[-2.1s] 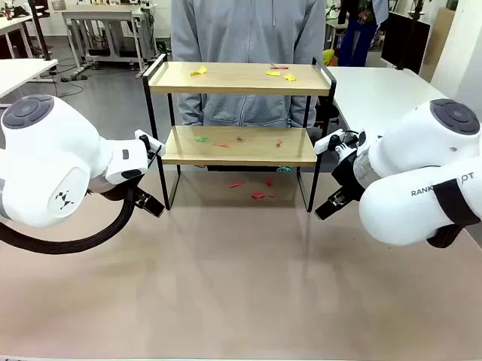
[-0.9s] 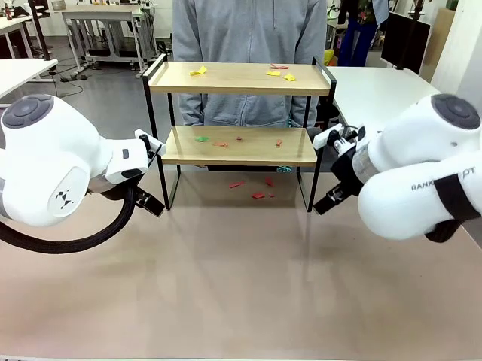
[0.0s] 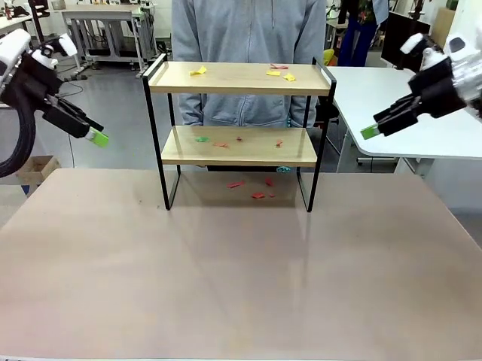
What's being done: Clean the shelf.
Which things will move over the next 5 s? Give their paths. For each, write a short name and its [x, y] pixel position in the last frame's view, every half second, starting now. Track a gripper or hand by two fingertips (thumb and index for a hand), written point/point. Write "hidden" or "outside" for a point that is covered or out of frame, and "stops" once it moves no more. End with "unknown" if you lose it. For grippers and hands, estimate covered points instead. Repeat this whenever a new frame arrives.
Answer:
teal microfiber duster: [286, 143] [286, 143] [286, 143] [286, 143] [286, 143] [286, 143] [286, 143] [286, 143] [287, 142] [296, 130] [334, 95]
robot's left gripper: [111, 135]/[108, 127] [109, 140]/[114, 131] [109, 138]/[114, 129] [103, 141]/[109, 135] [95, 131]/[103, 122] [89, 134]/[98, 122] [87, 133]/[95, 119] stops
robot's right gripper: [376, 120]/[364, 133] [382, 139]/[381, 150] [380, 135]/[381, 145] [380, 134]/[384, 144] [380, 130]/[389, 141] [385, 129]/[394, 140] [388, 126]/[395, 137] stops

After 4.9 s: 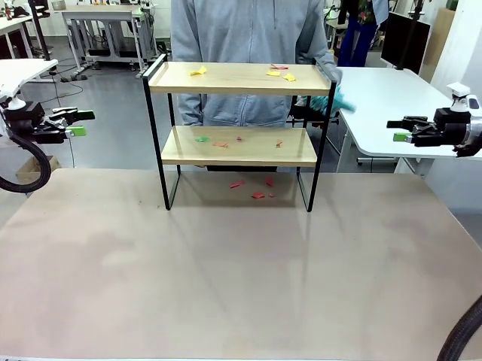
teal microfiber duster: [325, 98] [367, 82] [370, 86] [375, 86] [373, 87] [368, 87] [366, 85] [365, 85] stops
hand on the right: [337, 87]/[332, 108] [370, 73]/[373, 102] [373, 77]/[376, 107] [377, 76]/[381, 106] [375, 77]/[379, 108] [371, 78]/[374, 108] [369, 76]/[373, 106] [368, 76]/[372, 106] stops
robot's right gripper: [388, 125]/[395, 135] [388, 125]/[395, 135] [388, 125]/[395, 135] [388, 125]/[395, 135] [394, 123]/[400, 133] [436, 100]/[437, 107] [458, 66]/[449, 68] [434, 61]/[417, 65] [445, 62]/[428, 65] [449, 61]/[422, 62] [419, 89]/[390, 91]

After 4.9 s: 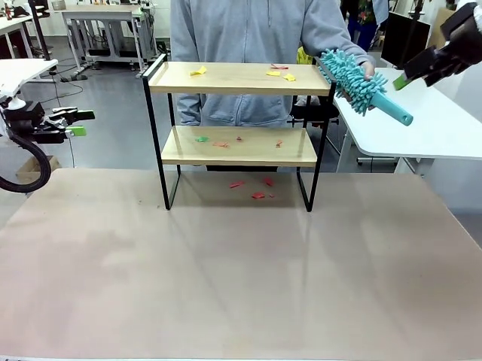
teal microfiber duster: [363, 86] [362, 86] [361, 87] [362, 88] [363, 88] [365, 89] [371, 93] [370, 94] [376, 95] [407, 94] [430, 117]
hand on the right: [367, 77]/[370, 108] [366, 77]/[369, 108] [364, 77]/[368, 109] [365, 76]/[370, 111] [366, 75]/[372, 113] [355, 88]/[362, 123] [310, 143]/[315, 153] outside outside outside outside
robot's right gripper: [423, 86]/[395, 87] [414, 97]/[385, 100] [408, 104]/[379, 107] [387, 113]/[381, 113] [389, 110]/[387, 111] [396, 111]/[391, 112] [401, 112]/[397, 113] [399, 113]/[395, 113] [399, 113]/[395, 113] [437, 108]/[432, 109] outside

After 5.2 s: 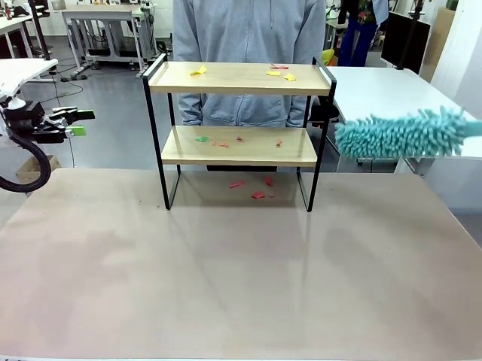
teal microfiber duster: [437, 132] [435, 189] [409, 220] [401, 227] [401, 227] [401, 227] [401, 227] [400, 227] [395, 226] [380, 223] [348, 219]
robot's right gripper: outside outside outside [477, 186]/[480, 189] [478, 187]/outside [478, 187]/outside [478, 187]/outside [478, 187]/outside [478, 187]/outside [451, 187]/[454, 191] [375, 198]/[373, 201]

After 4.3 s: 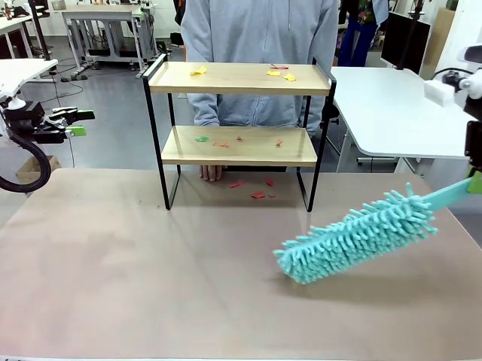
teal microfiber duster: [392, 225] [361, 220] [329, 216] [297, 211] [268, 209] [240, 207] [219, 211] [211, 209] [209, 203] [208, 204] [203, 202]
robot's right gripper: [473, 187]/[477, 191] [405, 190]/[405, 193] [359, 206]/[356, 208] [355, 210]/[352, 213] [288, 222]/[283, 224] [261, 229]/[255, 230] [259, 228]/[253, 229] [231, 236]/[225, 236] [226, 230]/[220, 230] [225, 232]/[219, 232] [217, 234]/[211, 234]

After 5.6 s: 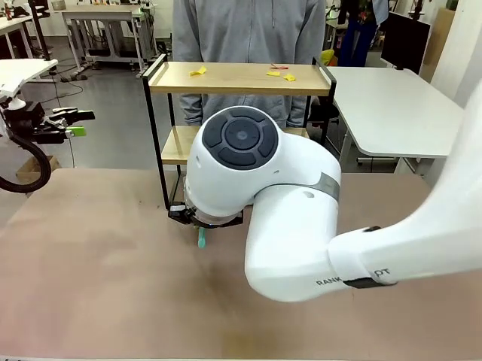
teal microfiber duster: [199, 198] [198, 195] [197, 194] [197, 192] [192, 191] [188, 195] [190, 198] [197, 197] [226, 193] [255, 192] [280, 192]
robot's right gripper: [204, 224]/[199, 223] [200, 219]/[194, 218] [199, 220]/[194, 219] [200, 216]/[194, 216] [190, 214]/[185, 213] [184, 219]/[179, 218] [184, 223]/[179, 222] [191, 222]/[186, 221] [223, 218]/[218, 217] [253, 216]/[248, 214] [283, 217]/[279, 216]

